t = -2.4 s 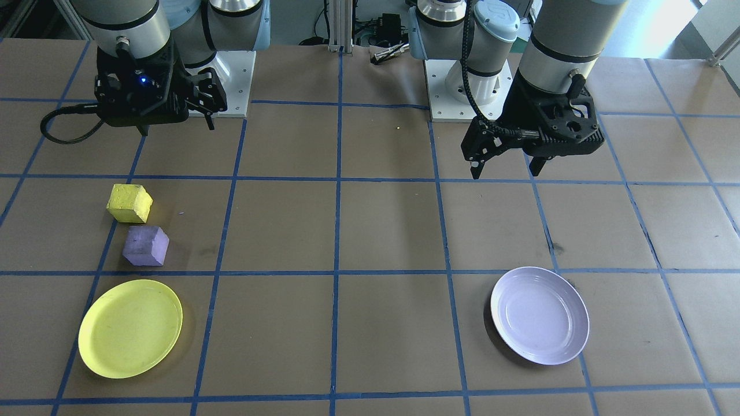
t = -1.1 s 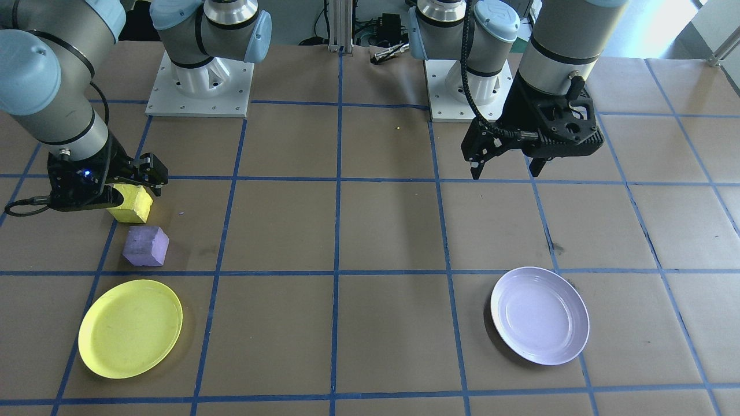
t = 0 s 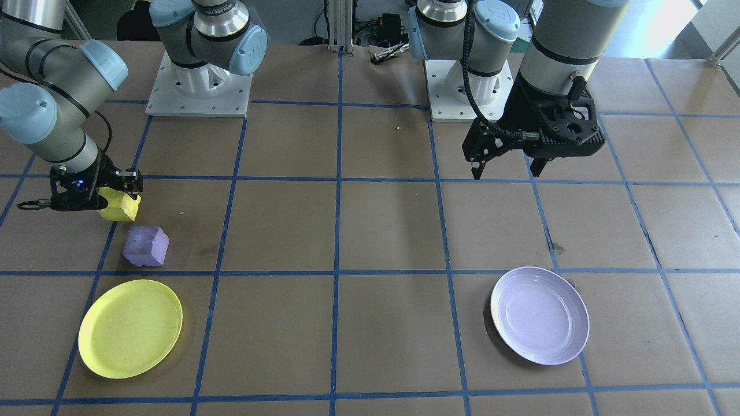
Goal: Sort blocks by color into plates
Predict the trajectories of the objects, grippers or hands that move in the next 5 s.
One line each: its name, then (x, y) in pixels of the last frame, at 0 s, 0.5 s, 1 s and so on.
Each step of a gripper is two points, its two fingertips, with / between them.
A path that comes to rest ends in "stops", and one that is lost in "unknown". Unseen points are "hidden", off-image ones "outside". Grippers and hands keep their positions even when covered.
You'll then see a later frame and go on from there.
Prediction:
yellow block: (119, 205) (110, 253) (102, 300) (114, 306) (126, 312) (136, 318) stops
purple block: (146, 245) (146, 245) (146, 245) (146, 245) (146, 245) (146, 245) (153, 244) (194, 237) (245, 236) (307, 240) (369, 245)
left gripper: (102, 207)/(138, 196) (93, 260)/(129, 241) (85, 309)/(122, 282) (95, 294)/(134, 270) (105, 279)/(146, 258) (115, 265)/(157, 246) (134, 256)/(170, 237) (176, 246)/(209, 231) (226, 240)/(260, 228) (287, 239)/(324, 230) (347, 237)/(388, 232)

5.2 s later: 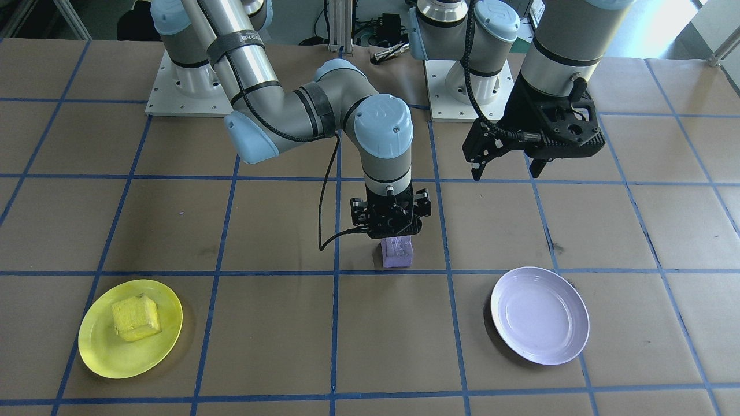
purple block: (397, 247) (397, 247) (397, 247) (397, 247) (397, 247) (397, 247) (398, 246) (424, 257) (478, 284) (533, 310) (543, 321)
left gripper: (375, 237)/(416, 232) (323, 236)/(366, 231) (246, 214)/(296, 213) (154, 163)/(217, 170) (150, 150)/(213, 158) (146, 137)/(208, 146) (142, 137)/(205, 146) (140, 142)/(204, 150) stops
right gripper: (476, 179)/(535, 177) (474, 186)/(533, 183) (452, 205)/(506, 204) (403, 239)/(444, 244) (393, 246)/(432, 250) (384, 253)/(419, 257) (383, 253)/(416, 256) (409, 262)/(442, 266) (462, 286)/(498, 292) (516, 311)/(553, 319) (514, 293)/(559, 300)

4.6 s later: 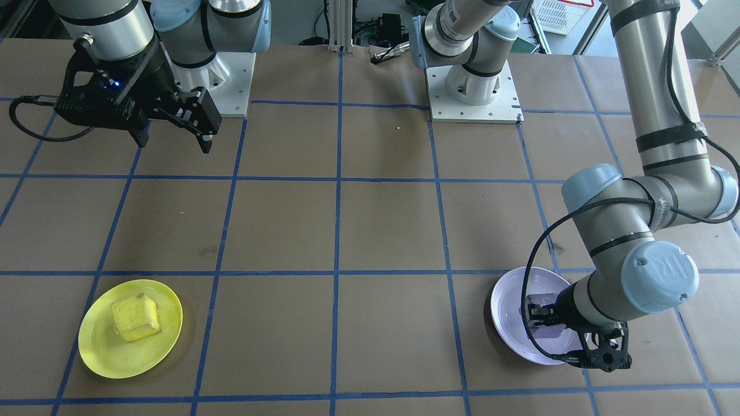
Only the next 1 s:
right gripper: (528, 317)/(567, 325) (510, 286)/(557, 292) (491, 255)/(548, 260)

